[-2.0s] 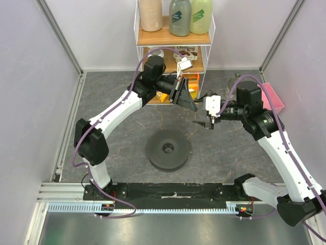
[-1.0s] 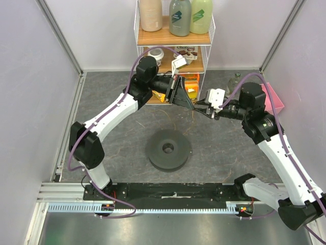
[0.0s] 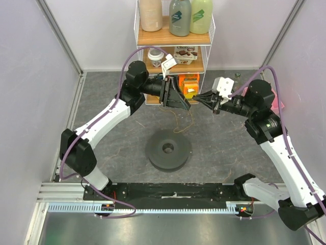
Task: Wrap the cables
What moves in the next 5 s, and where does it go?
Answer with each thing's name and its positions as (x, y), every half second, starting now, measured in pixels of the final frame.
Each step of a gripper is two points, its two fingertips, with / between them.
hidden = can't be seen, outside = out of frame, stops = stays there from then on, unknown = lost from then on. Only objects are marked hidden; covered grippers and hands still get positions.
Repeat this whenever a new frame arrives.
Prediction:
thin yellow cable: (180, 121) (188, 121) (187, 119) (186, 117) (185, 115) (185, 115) (185, 115) (194, 110) (205, 107) (210, 108) (213, 108)
robot's left gripper: (191, 106)/(190, 108) (187, 99)/(187, 99) (187, 94)/(187, 94) (183, 92)/(183, 92) (183, 92)/(183, 92) (184, 90)/(184, 90) (184, 90)/(184, 90) (170, 82)/(173, 90) (171, 124)/(172, 144) (177, 162)/(172, 179) (174, 154)/(171, 169)
robot's right gripper: (193, 97)/(193, 97) (193, 105)/(193, 105) (192, 106)/(192, 106) (194, 111)/(202, 91) (181, 108)/(184, 97) (182, 106)/(184, 100) (183, 101)/(183, 101) (191, 98)/(191, 98) (209, 97)/(209, 97) (211, 98)/(211, 98) (211, 100)/(211, 100)

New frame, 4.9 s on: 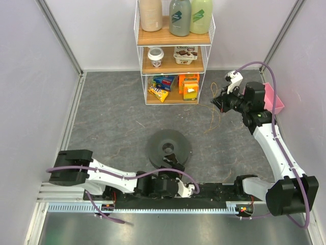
dark grey spool: (169, 150) (171, 144) (165, 141) (165, 142) (166, 145) (163, 147) (160, 149) (157, 152) (155, 154) (154, 155) (154, 159)
thin yellow cable: (213, 108) (213, 108) (213, 108) (208, 113) (204, 118) (202, 121) (190, 128) (178, 134) (174, 135) (172, 135) (171, 136)
robot's left gripper: (174, 155)/(172, 169) (173, 152)/(173, 152) (163, 121)/(163, 121) (164, 131)/(164, 131) (161, 130)/(166, 135) (161, 130)/(167, 136) (158, 132)/(163, 137) (157, 138)/(160, 142) (154, 137)/(159, 142) (155, 139)/(160, 143) (155, 142)/(157, 144)
robot's right gripper: (211, 100)/(211, 100) (211, 101)/(211, 101) (211, 100)/(211, 100) (200, 108)/(200, 108) (197, 113)/(197, 113) (196, 117)/(196, 117) (184, 125)/(184, 125) (175, 135)/(175, 135) (170, 133)/(170, 133) (168, 137)/(168, 137) (165, 137)/(165, 137)

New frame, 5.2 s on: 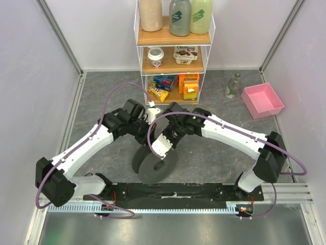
dark grey spool: (155, 161) (152, 159) (149, 158) (145, 161) (145, 161) (146, 153) (150, 140) (153, 126) (150, 105) (148, 114) (151, 122)
thin yellow cable: (170, 136) (178, 135) (182, 136) (183, 141) (182, 142) (185, 139) (191, 133) (196, 128) (190, 123) (179, 120) (150, 125)
robot's left gripper: (155, 144)/(155, 144) (153, 142)/(153, 142) (149, 141)/(149, 141) (147, 145)/(147, 145) (147, 145)/(147, 145) (147, 145)/(147, 145) (148, 143)/(148, 143) (144, 111)/(144, 111) (133, 94)/(133, 94) (132, 104)/(132, 104) (138, 112)/(138, 112)
robot's right gripper: (165, 138)/(165, 138) (180, 132)/(173, 115) (208, 114)/(214, 102) (195, 109)/(200, 98) (200, 112)/(207, 101) (208, 117)/(216, 109) (210, 119)/(210, 119) (214, 118)/(214, 118) (212, 119)/(212, 119) (195, 121)/(195, 121) (160, 137)/(160, 137)

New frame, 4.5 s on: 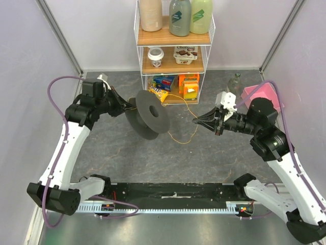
dark grey spool: (148, 115) (151, 122) (162, 143) (164, 152) (163, 152) (157, 133) (149, 113) (147, 106) (144, 121) (142, 133) (144, 139)
thin yellow cable: (178, 120) (148, 126) (148, 107) (153, 104) (172, 110) (175, 108) (172, 105) (162, 108) (156, 121) (149, 132) (143, 138)
robot's left gripper: (132, 106)/(132, 106) (139, 112)/(139, 112) (152, 128)/(152, 128) (156, 135)/(156, 135) (154, 135)/(154, 135) (143, 120)/(143, 120) (133, 105)/(133, 105) (129, 101)/(129, 101) (128, 115)/(128, 115) (124, 126)/(124, 126) (129, 131)/(129, 131)
robot's right gripper: (193, 120)/(193, 120) (157, 136)/(157, 136) (145, 108)/(145, 108) (148, 91)/(148, 91) (177, 87)/(177, 87) (192, 93)/(192, 93) (189, 100)/(189, 100) (173, 116)/(173, 116) (172, 132)/(172, 132) (168, 144)/(169, 144) (179, 146)/(184, 139)

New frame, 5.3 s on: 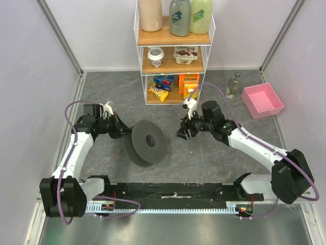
dark grey spool: (146, 143) (146, 139) (147, 134) (147, 133) (147, 133) (148, 132) (148, 132) (148, 132) (151, 130) (153, 128) (150, 128)
thin yellow cable: (145, 141) (145, 138) (145, 135) (145, 134) (145, 134) (145, 134) (145, 134) (146, 134) (154, 138) (160, 139) (160, 138)
robot's left gripper: (133, 132)/(133, 132) (133, 127)/(133, 127) (132, 129)/(132, 129) (131, 129)/(131, 129) (132, 128)/(132, 128) (132, 127)/(132, 127) (132, 128)/(132, 128) (132, 127)/(132, 127) (135, 124)/(135, 124) (139, 124)/(139, 124) (135, 122)/(135, 122)
robot's right gripper: (175, 135)/(181, 128) (178, 143)/(182, 134) (159, 167)/(158, 157) (140, 167)/(139, 160) (144, 164)/(141, 157) (144, 159)/(142, 153) (145, 149)/(145, 146) (151, 154)/(151, 154) (159, 159)/(159, 159) (177, 160)/(177, 160) (182, 158)/(182, 158)

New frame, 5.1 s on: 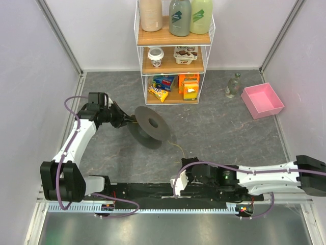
dark grey spool: (149, 128) (148, 127) (154, 137) (161, 150) (161, 159) (162, 156) (160, 139) (154, 124) (149, 107) (150, 110) (153, 114)
thin yellow cable: (159, 137) (154, 139) (152, 142) (153, 144) (158, 143) (163, 139) (164, 129) (161, 116) (157, 109) (156, 113) (157, 118)
robot's left gripper: (134, 120)/(134, 120) (132, 119)/(132, 119) (145, 125)/(145, 125) (156, 133)/(156, 133) (156, 140)/(156, 140) (157, 136)/(157, 136) (152, 124)/(152, 124) (145, 112)/(145, 112) (141, 101)/(141, 101) (142, 104)/(142, 104) (144, 108)/(144, 108)
robot's right gripper: (181, 160)/(181, 160) (167, 169)/(167, 169) (152, 171)/(152, 171) (141, 145)/(141, 145) (157, 125)/(157, 125) (165, 120)/(165, 120) (171, 113)/(171, 113) (174, 105)/(174, 105) (165, 108)/(165, 108) (163, 111)/(163, 111) (165, 122)/(165, 122)

